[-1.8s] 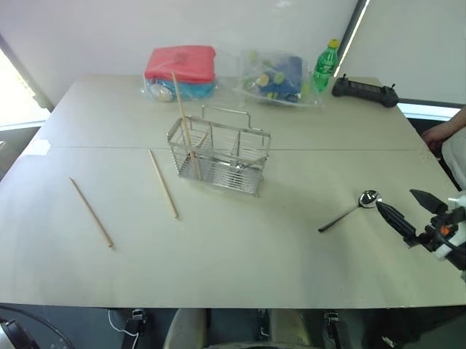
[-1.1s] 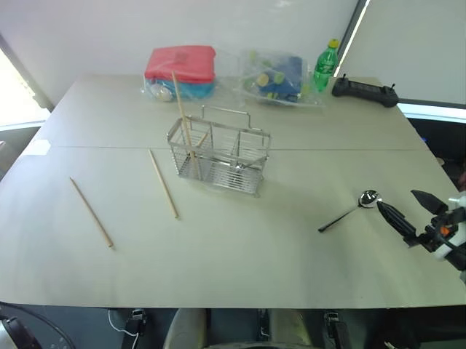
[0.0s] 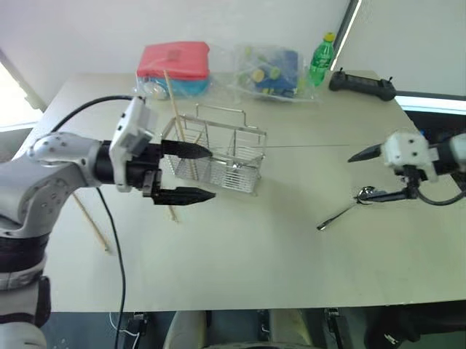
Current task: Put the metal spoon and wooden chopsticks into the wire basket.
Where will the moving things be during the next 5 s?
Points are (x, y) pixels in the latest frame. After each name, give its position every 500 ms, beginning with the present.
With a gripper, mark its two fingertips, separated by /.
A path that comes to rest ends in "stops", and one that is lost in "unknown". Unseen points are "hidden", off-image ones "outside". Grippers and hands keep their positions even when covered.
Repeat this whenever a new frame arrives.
metal spoon: (351, 210) (351, 210) (351, 210) (351, 210) (341, 207) (318, 150) (273, 89) (234, 94) (234, 130) (236, 142) (236, 142)
left gripper: (213, 154)/(216, 195) (225, 153)/(229, 196) (223, 164)/(224, 212) (219, 174)/(217, 221) (223, 169)/(222, 215) (202, 128)/(212, 169) (190, 106)/(204, 145) (188, 102)/(204, 142) (186, 98)/(202, 137) (183, 93)/(200, 132) (113, 69)/(144, 82)
right gripper: (347, 161)/(357, 198) (336, 189)/(353, 219) (337, 193)/(349, 216) (340, 201)/(345, 211) (340, 206)/(341, 209) (315, 149)/(315, 154) (271, 88)/(269, 92) (233, 98)/(230, 102) (252, 91)/(229, 99) (282, 78)/(256, 102) (322, 116)/(311, 159)

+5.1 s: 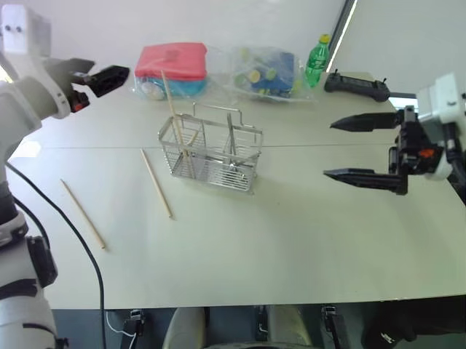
wooden chopstick: (90, 213) (90, 213) (91, 212) (93, 208) (96, 205) (93, 103) (141, 56) (177, 78) (180, 96) (183, 114) (183, 118)
left gripper: (95, 63)/(130, 70) (62, 137)/(90, 136) (58, 174)/(80, 169) (62, 175)/(77, 172) (66, 177)/(73, 176) (49, 61)/(56, 61) (115, 1)/(122, 1) (167, 0)/(179, 0) (161, 0)/(185, 0) (156, 0)/(192, 0) (93, 6)/(130, 5)
right gripper: (330, 127)/(323, 172) (324, 134)/(318, 181) (318, 140)/(310, 186) (320, 137)/(309, 182) (322, 134)/(308, 179) (320, 139)/(304, 180) (321, 140)/(302, 178) (323, 138)/(303, 175) (325, 137)/(304, 173) (326, 135)/(306, 171) (318, 139)/(299, 174)

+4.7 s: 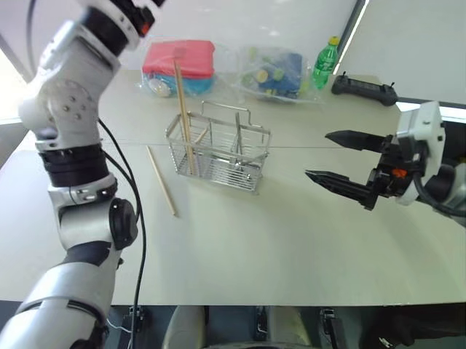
wooden chopstick: (162, 182) (162, 182) (162, 182) (162, 182) (162, 182) (162, 182) (146, 157) (106, 59) (151, 31) (188, 76) (188, 119)
left gripper: (135, 0)/(173, 0) (66, 10)/(102, 9) (30, 40)/(62, 37) (111, 138)/(136, 132) (126, 144)/(142, 140) (140, 150)/(148, 148) (124, 124)/(129, 123) (77, 18)/(83, 17) (135, 0)/(140, 0) (177, 0)/(188, 0) (164, 17)/(198, 24)
right gripper: (325, 136)/(304, 172) (314, 140)/(295, 176) (304, 144)/(285, 180) (296, 145)/(279, 182) (299, 148)/(280, 184) (301, 150)/(282, 186) (301, 151)/(282, 187) (301, 151)/(282, 185) (304, 151)/(284, 184) (305, 155)/(284, 187) (314, 149)/(292, 181)

